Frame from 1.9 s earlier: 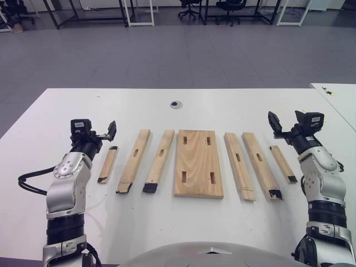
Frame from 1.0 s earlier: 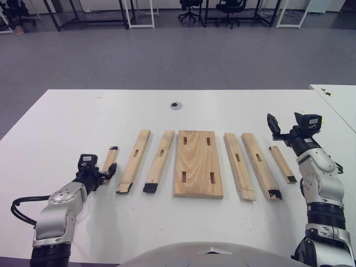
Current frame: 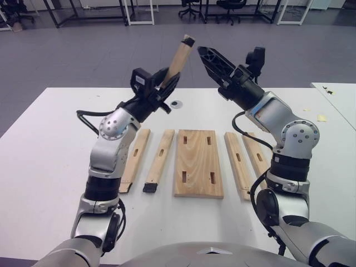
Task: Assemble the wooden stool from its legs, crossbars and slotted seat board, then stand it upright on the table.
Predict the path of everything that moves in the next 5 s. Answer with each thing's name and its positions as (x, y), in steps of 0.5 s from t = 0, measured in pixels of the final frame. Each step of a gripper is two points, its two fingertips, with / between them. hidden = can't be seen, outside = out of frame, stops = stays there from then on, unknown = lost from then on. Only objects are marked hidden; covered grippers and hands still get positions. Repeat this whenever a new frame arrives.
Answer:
short wooden crossbar: (176, 66) (205, 87) (235, 109) (264, 131) (254, 140) (249, 148) (250, 150) (251, 148) (250, 148) (232, 112) (222, 108)
plain wooden leg: (240, 166) (240, 166) (240, 166) (240, 166) (239, 166) (241, 167) (244, 167) (245, 166) (244, 166) (220, 127) (205, 118)
left gripper: (169, 67)/(180, 73) (159, 72)/(173, 78) (150, 77)/(166, 84) (141, 82)/(159, 89) (139, 88)/(155, 93) (138, 91)/(154, 97) (138, 91)/(154, 97) (137, 90)/(153, 96) (138, 90)/(155, 96) (174, 96)/(184, 94) (180, 90)/(186, 87)
right gripper: (198, 47)/(207, 48) (222, 70)/(231, 70) (245, 92)/(254, 93) (269, 115)/(278, 115) (257, 125)/(266, 125) (250, 132)/(258, 133) (246, 134)/(255, 135) (238, 146)/(252, 143) (234, 166)/(251, 161) (215, 132)/(228, 124) (202, 128)/(217, 117)

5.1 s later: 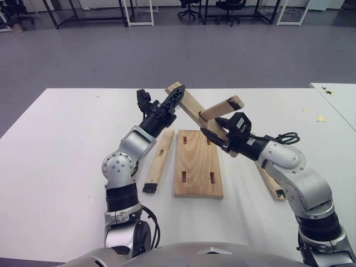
short wooden crossbar: (221, 109) (198, 106) (175, 139) (178, 145) (181, 146) (176, 146) (171, 146) (181, 150) (204, 159) (202, 151) (199, 151)
plain wooden leg: (202, 118) (181, 114) (151, 146) (153, 150) (153, 147) (148, 146) (144, 151) (152, 149) (173, 152) (173, 143) (169, 142)
slotted wooden seat board: (198, 164) (198, 164) (198, 164) (198, 164) (195, 164) (192, 163) (191, 163) (191, 162) (201, 161) (201, 156) (199, 156)
left gripper: (179, 88)/(185, 85) (156, 88)/(162, 86) (126, 122)/(135, 118) (127, 127)/(137, 123) (129, 124)/(141, 121) (122, 125)/(134, 121) (116, 131)/(128, 126) (130, 127)/(143, 123) (161, 134)/(174, 132) (125, 87)/(145, 82) (92, 71)/(120, 68)
right gripper: (200, 129)/(215, 118) (202, 137)/(215, 121) (225, 185)/(232, 164) (222, 176)/(232, 158) (218, 171)/(229, 154) (215, 168)/(225, 152) (213, 170)/(223, 153) (211, 170)/(221, 152) (215, 164)/(224, 145) (220, 154)/(231, 139) (212, 163)/(222, 148)

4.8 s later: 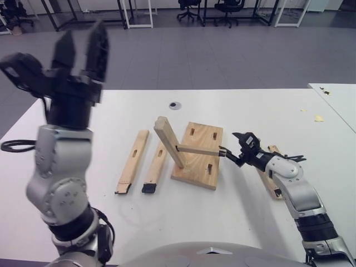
short wooden crossbar: (200, 150) (197, 151) (213, 146) (225, 141) (225, 141) (227, 141) (227, 141) (226, 141) (226, 141) (228, 141) (231, 140)
plain wooden leg: (170, 142) (167, 142) (184, 140) (197, 138) (197, 138) (198, 138) (198, 138) (197, 138) (197, 137) (199, 137) (203, 136)
wooden leg with black taped tip: (159, 161) (159, 161) (158, 160) (157, 158) (174, 119) (199, 66) (208, 47) (245, 95) (267, 128) (265, 132) (266, 134)
slotted wooden seat board: (199, 156) (199, 156) (208, 151) (215, 147) (215, 147) (216, 147) (216, 147) (215, 147) (215, 147) (217, 147) (218, 147)
left gripper: (69, 30)/(101, 21) (127, 133)/(148, 139) (135, 152)/(154, 157) (142, 166)/(158, 169) (156, 128)/(170, 134) (175, 79)/(190, 90) (183, 61)/(198, 74) (174, 57)/(196, 76) (173, 64)/(198, 85) (180, 74)/(202, 93) (182, 74)/(205, 92)
right gripper: (219, 146)/(232, 133) (201, 189)/(207, 169) (220, 180)/(227, 160) (255, 158)/(267, 142) (264, 91)/(280, 83) (241, 27)/(254, 24) (236, 0)/(247, 0) (269, 60)/(280, 61) (286, 102)/(298, 105) (282, 106)/(295, 109) (281, 109)/(295, 112)

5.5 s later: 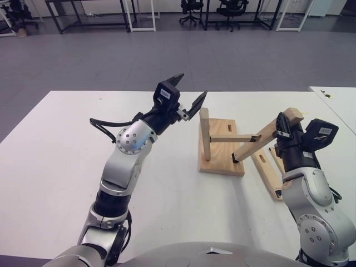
short wooden crossbar: (235, 139) (236, 139) (214, 148) (196, 155) (194, 154) (193, 153) (194, 149) (197, 148) (203, 145) (210, 141) (210, 136)
plain wooden leg: (206, 135) (210, 137) (190, 155) (173, 169) (170, 166) (166, 161) (164, 150) (167, 144) (173, 142) (181, 139) (183, 134)
wooden leg with black taped tip: (268, 136) (265, 134) (238, 135) (216, 136) (216, 137) (218, 138) (223, 141) (228, 143) (233, 140) (239, 135) (239, 131)
slotted wooden seat board: (220, 147) (220, 146) (195, 157) (175, 165) (175, 163) (177, 161) (185, 155) (191, 152) (196, 150) (200, 147) (201, 144)
left gripper: (184, 73)/(207, 91) (196, 72)/(218, 91) (179, 76)/(201, 90) (166, 85)/(186, 96) (166, 112)/(177, 129) (166, 134)/(169, 156) (163, 137)/(167, 158) (135, 116)/(152, 132) (136, 99)/(162, 108) (167, 94)/(192, 100) (176, 95)/(201, 100)
right gripper: (280, 112)/(295, 115) (259, 129)/(278, 129) (243, 137)/(261, 130) (229, 146)/(244, 134) (220, 161)/(229, 147) (212, 172)/(218, 155) (212, 166)/(219, 151) (241, 132)/(260, 125) (247, 112)/(274, 111) (222, 113)/(250, 114) (213, 134)/(242, 124)

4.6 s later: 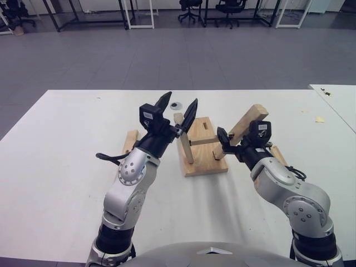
short wooden crossbar: (212, 140) (210, 135) (209, 128) (217, 132) (222, 135) (220, 137) (219, 139) stops
plain wooden leg: (184, 139) (182, 133) (184, 125) (192, 127) (198, 129) stops
wooden leg with black taped tip: (240, 132) (239, 131) (238, 125) (244, 131) (251, 133) (265, 116) (278, 100) (281, 88) (269, 83) (245, 93) (237, 95)
slotted wooden seat board: (201, 147) (201, 144) (200, 137) (209, 140) (216, 142) stops
left gripper: (171, 92)/(197, 98) (177, 96)/(202, 101) (184, 88)/(209, 93) (186, 94)/(211, 99) (187, 99)/(212, 103) (185, 99)/(210, 103) (183, 99)/(208, 103) (196, 95)/(218, 102) (233, 86)/(244, 100) (231, 112)/(245, 128) (228, 117)/(239, 126)
right gripper: (219, 127)/(246, 126) (211, 135)/(241, 123) (215, 138)/(243, 119) (217, 140)/(243, 119) (223, 136)/(247, 114) (247, 109)/(270, 93) (270, 82)/(293, 72) (291, 51)/(306, 50) (311, 13)/(306, 25) (281, 24)/(273, 29) (246, 29)/(232, 30)

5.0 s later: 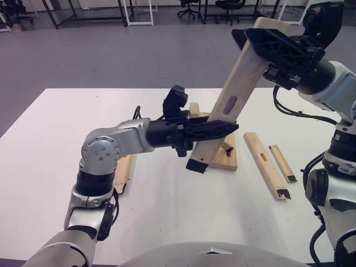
short wooden crossbar: (217, 140) (217, 140) (217, 140) (217, 140) (217, 140) (218, 140) (222, 133) (245, 114) (257, 152) (249, 217) (248, 217)
wooden leg with black taped tip: (237, 95) (236, 101) (240, 153) (242, 190) (243, 193) (244, 194) (244, 194) (244, 194) (244, 194) (243, 194) (245, 176)
left gripper: (228, 117)/(239, 126) (226, 121)/(238, 129) (208, 133)/(220, 148) (198, 141)/(210, 159) (196, 140)/(209, 156) (197, 139)/(210, 155) (198, 139)/(212, 155) (193, 142)/(208, 156) (190, 146)/(205, 158) (189, 148)/(204, 161) (188, 148)/(203, 162)
right gripper: (246, 29)/(232, 30) (241, 53)/(235, 55) (241, 115)/(243, 116) (244, 154)/(249, 154) (232, 150)/(240, 139) (220, 145)/(226, 132) (219, 135)/(224, 129) (241, 110)/(246, 110) (252, 146)/(256, 147) (245, 218)/(249, 212) (243, 220)/(247, 210)

